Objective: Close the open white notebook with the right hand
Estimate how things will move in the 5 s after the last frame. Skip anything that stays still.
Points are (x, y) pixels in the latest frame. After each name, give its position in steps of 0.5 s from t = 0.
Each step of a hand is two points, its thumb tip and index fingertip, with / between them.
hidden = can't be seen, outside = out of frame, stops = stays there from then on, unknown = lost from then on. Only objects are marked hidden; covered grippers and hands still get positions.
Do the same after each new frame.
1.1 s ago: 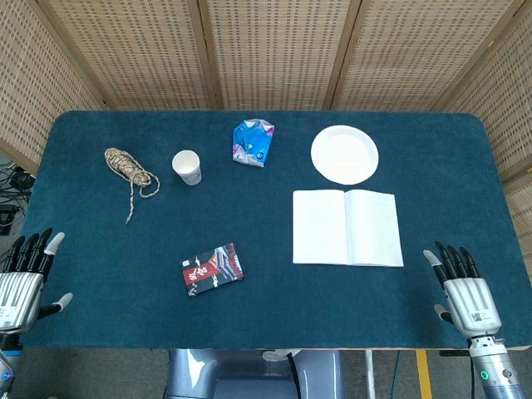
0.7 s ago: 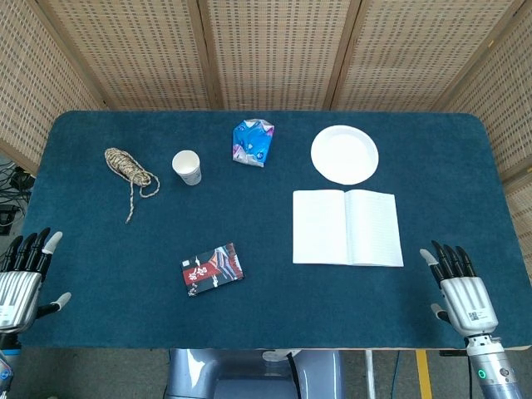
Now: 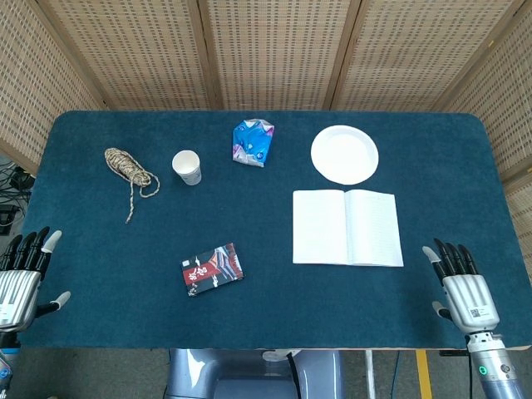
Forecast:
white notebook: (347, 228) (347, 228) (347, 228) (347, 228) (347, 228) (347, 228) (347, 228) (349, 222) (355, 217) (367, 218) (376, 219)
right robot hand: (434, 303)/(424, 248) (401, 282)/(390, 227) (351, 268)/(339, 216) (325, 266)/(311, 217) (317, 267)/(303, 219) (317, 266)/(304, 219) (317, 264)/(306, 218) (320, 253)/(309, 215) (329, 243)/(322, 208) (342, 247)/(342, 208) (360, 246)/(364, 205)

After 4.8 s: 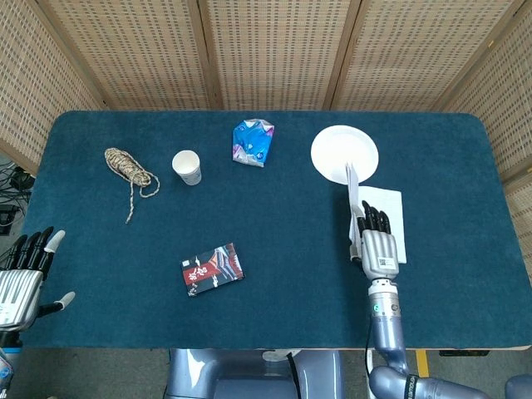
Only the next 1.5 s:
right robot hand: (352, 246)/(355, 206) (377, 244)/(382, 202) (389, 250)/(396, 206) (394, 264)/(396, 214)

